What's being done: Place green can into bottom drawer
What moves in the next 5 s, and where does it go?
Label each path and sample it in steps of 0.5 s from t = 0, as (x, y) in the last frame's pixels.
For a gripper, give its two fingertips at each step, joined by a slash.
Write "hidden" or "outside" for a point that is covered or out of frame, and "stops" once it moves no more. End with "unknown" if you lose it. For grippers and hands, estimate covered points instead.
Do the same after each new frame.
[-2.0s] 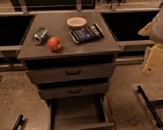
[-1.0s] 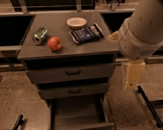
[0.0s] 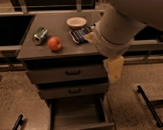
robot gripper: (84, 37)/(113, 82) (61, 32)/(97, 61) (51, 35)/(90, 56) (50, 33)/(89, 52) (49, 29)/(85, 39) (43, 26)/(78, 34) (37, 22)/(70, 29) (32, 24)/(65, 31) (29, 28)/(61, 33) (29, 33)/(56, 36) (34, 37)/(49, 38)

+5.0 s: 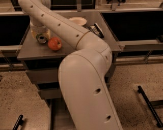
green soda can: (42, 35) (42, 31) (39, 26) (35, 31) (33, 45) (44, 65) (57, 79) (63, 84) (76, 92) (76, 92) (79, 96)
robot gripper: (34, 37)/(49, 38) (34, 33)/(50, 36) (30, 27)/(48, 31) (27, 33)/(44, 33) (26, 48)/(42, 45) (37, 70)/(52, 64) (49, 85)/(63, 78) (55, 89)/(69, 83) (70, 95)/(82, 91) (70, 96)/(82, 92) (73, 99)/(85, 95)

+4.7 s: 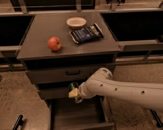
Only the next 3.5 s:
green soda can: (76, 93) (81, 98) (86, 103) (89, 106) (85, 104) (84, 112) (83, 115) (82, 115)
robot gripper: (69, 96)/(81, 92) (75, 100)/(86, 97) (81, 105)/(91, 102) (83, 107)/(93, 106) (79, 105)/(89, 106) (79, 113)/(89, 113) (79, 116)/(88, 116) (77, 116)/(87, 117)

